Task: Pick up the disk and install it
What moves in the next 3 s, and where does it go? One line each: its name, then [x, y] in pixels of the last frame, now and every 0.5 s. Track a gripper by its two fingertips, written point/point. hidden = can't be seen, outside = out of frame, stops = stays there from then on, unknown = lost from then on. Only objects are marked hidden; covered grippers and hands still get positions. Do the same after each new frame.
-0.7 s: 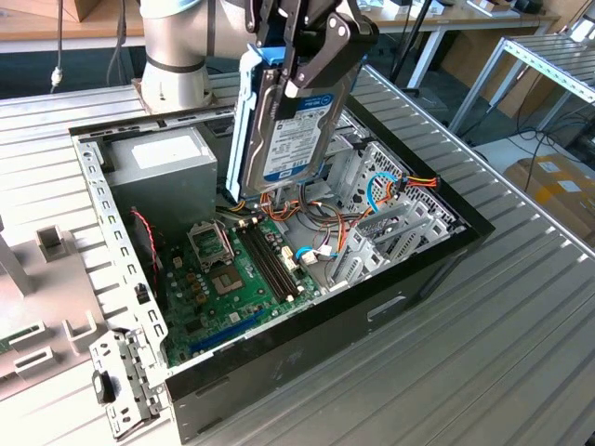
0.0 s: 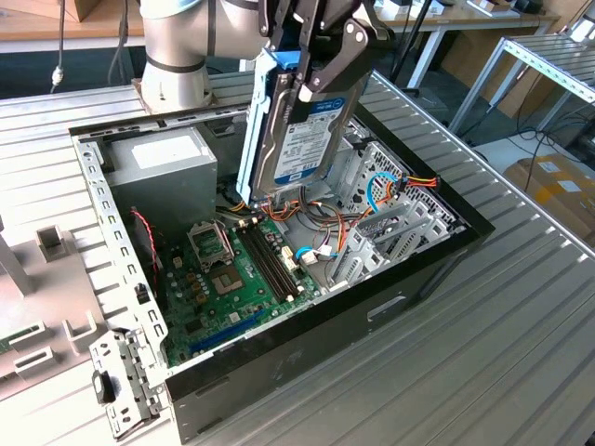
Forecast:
hard disk in blue caddy: [300, 127] [308, 131] [317, 136] [328, 142] [342, 147] [356, 152] [369, 157]
gripper: [281, 109]/[298, 127] [291, 113]/[308, 132] [301, 118]/[319, 136] [314, 123]/[332, 142] [327, 128]/[346, 147] [342, 132]/[361, 151] [357, 136]/[377, 156]

